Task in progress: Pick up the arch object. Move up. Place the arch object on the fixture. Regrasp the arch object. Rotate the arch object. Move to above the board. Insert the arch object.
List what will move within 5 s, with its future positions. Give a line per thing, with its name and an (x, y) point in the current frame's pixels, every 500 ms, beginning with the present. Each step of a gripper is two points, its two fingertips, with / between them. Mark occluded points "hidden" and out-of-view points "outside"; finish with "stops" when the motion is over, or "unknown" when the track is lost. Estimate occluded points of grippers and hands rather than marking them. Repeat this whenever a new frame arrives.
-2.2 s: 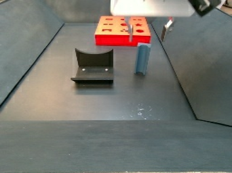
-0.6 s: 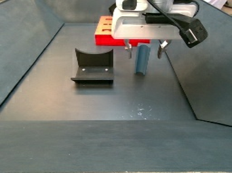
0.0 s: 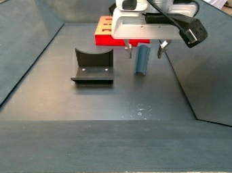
gripper: (131, 57)/(156, 57) (131, 57)/(156, 57) (131, 57)/(156, 57) (131, 57)/(156, 57) (131, 57)/(156, 57) (131, 57)/(156, 57) (138, 57)/(150, 57) stops

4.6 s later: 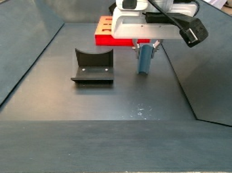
blue arch piece: (145, 59) (145, 59) (145, 59) (145, 59) (145, 59) (145, 59) (144, 55) (144, 45) (145, 33) (146, 21) (147, 11)
gripper: (138, 57)/(150, 57) (138, 57)/(150, 57) (138, 57)/(150, 57) (138, 57)/(150, 57) (138, 57)/(150, 57) (138, 57)/(150, 57) (138, 57)/(149, 57) (137, 43)/(149, 44) (138, 32)/(150, 33) (139, 20)/(151, 21) (140, 4)/(154, 5)

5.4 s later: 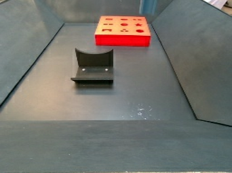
blue arch piece: (148, 4) hidden hidden hidden hidden (119, 2) (117, 4) (113, 8) (110, 12) (107, 16) (104, 18)
gripper: outside outside outside outside outside outside outside (108, 3)/(117, 4) (106, 9)/(115, 9) (102, 15)/(111, 16) (100, 16)/(109, 16)

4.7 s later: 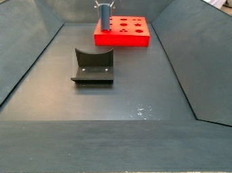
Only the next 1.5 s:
blue arch piece: (105, 17) (104, 18) (103, 22) (103, 26)
gripper: (101, 15)/(109, 16) (99, 16)/(108, 17) (98, 21)/(107, 22) (99, 24)/(108, 25)

